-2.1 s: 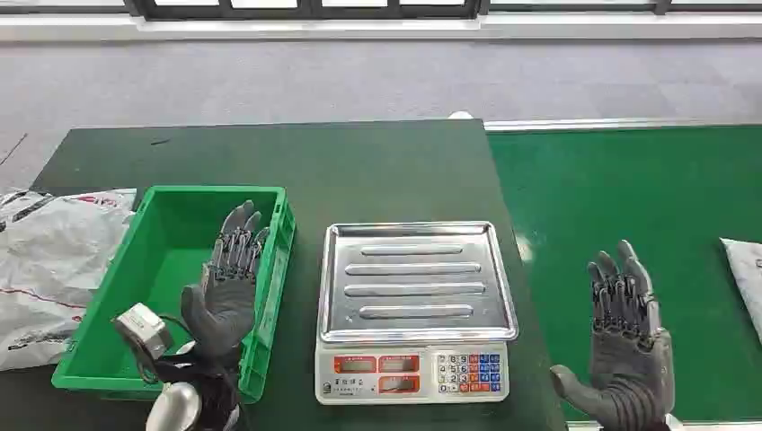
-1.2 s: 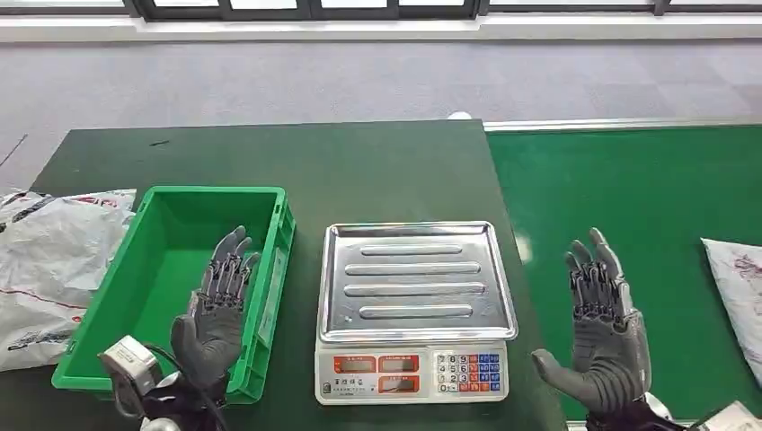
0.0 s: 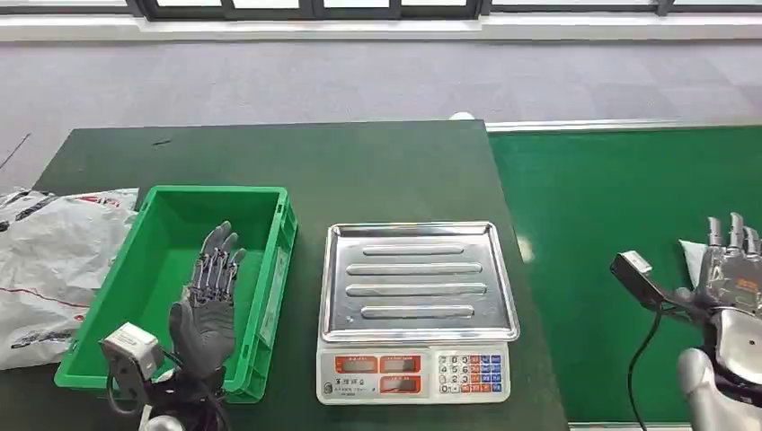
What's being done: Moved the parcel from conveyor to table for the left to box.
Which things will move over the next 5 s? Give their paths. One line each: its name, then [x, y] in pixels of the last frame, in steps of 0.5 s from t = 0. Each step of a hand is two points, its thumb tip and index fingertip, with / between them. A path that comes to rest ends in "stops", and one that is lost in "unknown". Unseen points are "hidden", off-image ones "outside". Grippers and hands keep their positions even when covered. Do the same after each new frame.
grey parcel with dark red print: [738, 312] [734, 316] [729, 320] [725, 324] [692, 306] [634, 253] [582, 179] [567, 154] [483, 167] [372, 227] [340, 258]
left robot hand: [179, 305]/[226, 223] [186, 296]/[231, 219] [194, 288]/[236, 216] [201, 280]/[240, 213] [195, 282]/[235, 215] [187, 286]/[232, 219] [182, 286]/[236, 220] [186, 276]/[233, 213] [194, 267]/[229, 205] [206, 268]/[243, 205] [200, 276]/[237, 211]
right robot hand: [679, 292]/[713, 219] [690, 312]/[728, 257] [701, 331]/[743, 295] [712, 351]/[757, 333] [655, 331]/[683, 310] [616, 281]/[632, 254] [618, 219]/[639, 184] [606, 202]/[628, 158] [522, 205]/[529, 158] [415, 247]/[404, 201] [388, 285]/[377, 206]

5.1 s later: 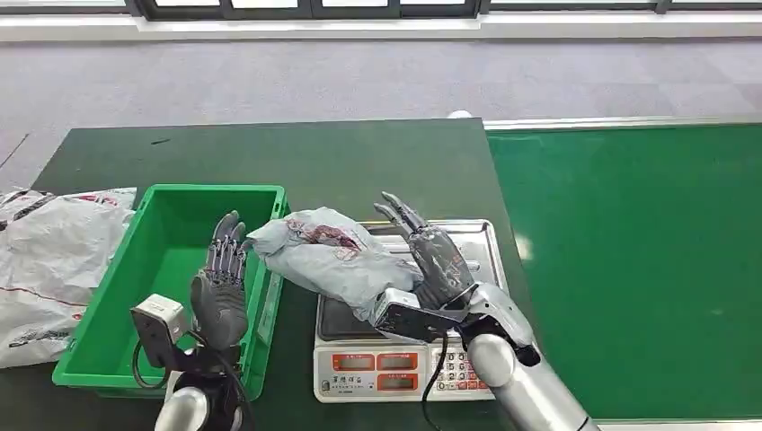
grey parcel with dark red print: [338, 263] [337, 273] [342, 281] [347, 295] [351, 297] [352, 301] [354, 304] [350, 297] [342, 291] [242, 190] [198, 155]
left robot hand: [198, 279]/[235, 213] [188, 289]/[195, 206] [194, 292]/[183, 193] [248, 296]/[225, 195] [313, 326]/[318, 241] [321, 351]/[366, 296] [321, 345]/[361, 310] [313, 326]/[334, 286] [298, 317]/[308, 265] [208, 238]/[190, 194] [173, 199]/[146, 171]
right robot hand: [387, 292]/[376, 205] [375, 330]/[368, 229] [386, 330]/[396, 232] [396, 331]/[409, 235] [426, 333]/[448, 231] [454, 332]/[490, 221] [458, 340]/[497, 228] [458, 348]/[497, 236] [457, 355]/[494, 244] [452, 357]/[490, 246] [447, 348]/[484, 235]

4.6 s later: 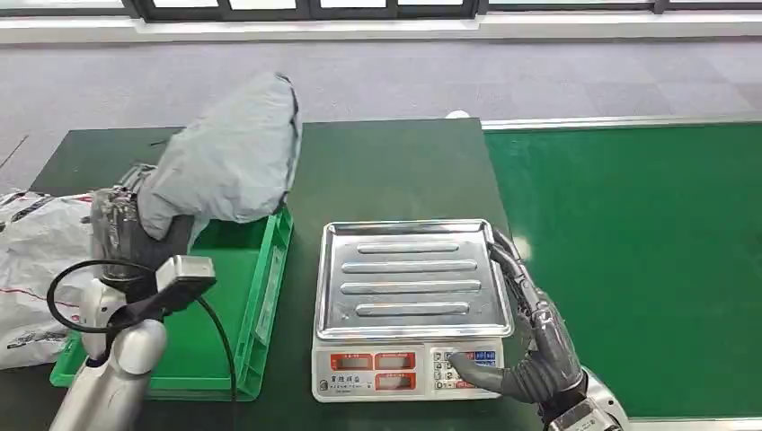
grey parcel with dark red print: [218, 164] [193, 152] [211, 205] [227, 251] [232, 267] stops
grey parcel with red print and black seam: hidden hidden hidden [759, 264] [757, 273] [754, 281] [752, 289] [749, 296] [745, 302] [741, 307] [736, 311]
left robot hand: [186, 218]/[161, 176] [170, 194]/[143, 169] [199, 219]/[156, 183] [203, 239]/[153, 196] [114, 254]/[95, 206] [70, 308]/[75, 216] [39, 351]/[64, 225] [55, 350]/[90, 231] [53, 350]/[101, 226] [51, 345]/[102, 221] [55, 335]/[105, 218]
right robot hand: [451, 357]/[489, 246] [445, 345]/[482, 232] [438, 336]/[472, 228] [432, 328]/[465, 225] [444, 322]/[477, 219] [498, 298]/[527, 197] [563, 288]/[589, 194] [668, 329]/[697, 270] [717, 332]/[749, 295] [722, 321]/[758, 283] [711, 317]/[748, 276]

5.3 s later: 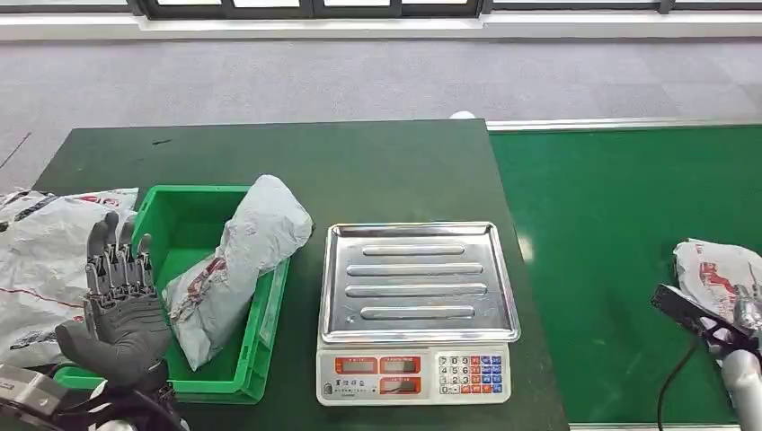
grey parcel with red print and black seam: [733, 313] [727, 317] [720, 321] [713, 324] [706, 324] [683, 305] [630, 213] [567, 148] [491, 124] [419, 115] [364, 165]
left robot hand: [61, 327]/[112, 214] [66, 324]/[116, 214] [71, 320]/[120, 213] [76, 315]/[125, 212] [81, 307]/[130, 207] [78, 307]/[127, 208] [53, 318]/[105, 213] [49, 316]/[101, 210] [75, 297]/[124, 197] [96, 281]/[141, 188] [91, 283]/[133, 192]
right robot hand: [705, 319]/[738, 287] [713, 337]/[746, 311] [720, 355]/[754, 335] [723, 369]/[760, 353] [708, 369]/[751, 349] [681, 354]/[715, 338] [636, 285]/[657, 256] [584, 235]/[595, 196] [523, 214]/[527, 170] [463, 204]/[461, 158] [408, 234]/[406, 195]

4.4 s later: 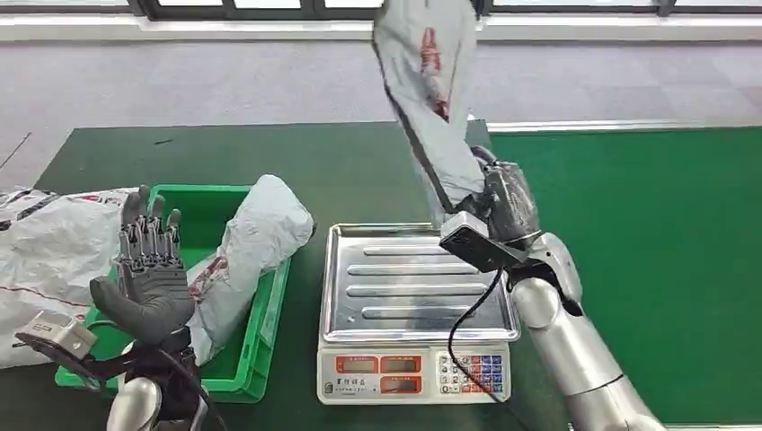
grey parcel with red print and black seam: [430, 105] [375, 155] [320, 204] [313, 232] [317, 243] [321, 245] [324, 243] [321, 232] [288, 204] [254, 176] [188, 161]
left robot hand: [96, 281]/[143, 187] [92, 283]/[135, 191] [88, 284]/[127, 196] [99, 288]/[130, 199] [143, 275]/[153, 197] [285, 254]/[246, 168] [337, 302]/[369, 229] [335, 301]/[357, 279] [321, 271]/[338, 245] [307, 242]/[320, 212] [258, 217]/[250, 189]
right robot hand: [474, 198]/[472, 150] [419, 228]/[417, 187] [365, 258]/[362, 225] [357, 275]/[348, 208] [359, 282]/[369, 180] [371, 295]/[404, 182] [377, 306]/[410, 191] [385, 312]/[417, 201] [391, 318]/[426, 207] [396, 324]/[436, 212] [402, 320]/[449, 210]

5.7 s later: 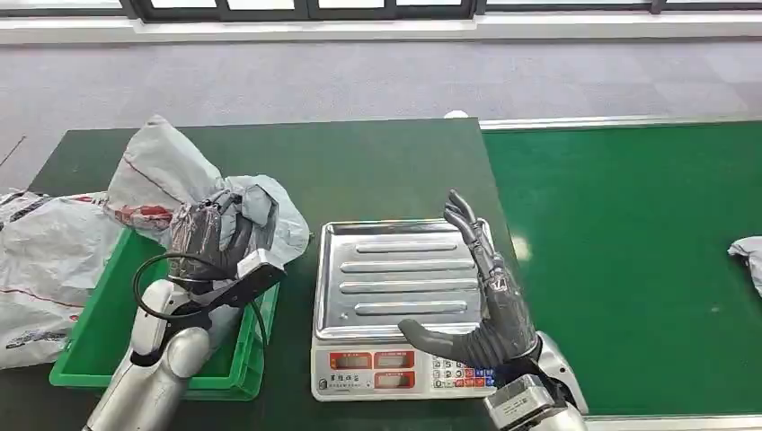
grey parcel with red print and black seam: [190, 199] [183, 232] stops
crumpled grey parcel with faint red print: [755, 264] [752, 273] [750, 279] [749, 285] [747, 292] [743, 297] [738, 301] [733, 303] [727, 306] [720, 310] [722, 319]
left robot hand: [244, 219]/[235, 196] [227, 248]/[201, 210] [192, 279]/[185, 212] [157, 310]/[168, 215] [121, 342]/[151, 218] [127, 328]/[165, 219] [125, 316]/[167, 218] [113, 313]/[154, 216] [108, 315]/[148, 216] [108, 313]/[148, 215] [112, 308]/[149, 214]
right robot hand: [401, 324]/[446, 212] [400, 326]/[444, 212] [427, 300]/[461, 197] [455, 275]/[478, 183] [482, 249]/[495, 168] [575, 290]/[592, 228] [653, 320]/[673, 275] [688, 318]/[709, 287] [694, 309]/[717, 284] [702, 321]/[732, 293] [720, 363]/[757, 339]

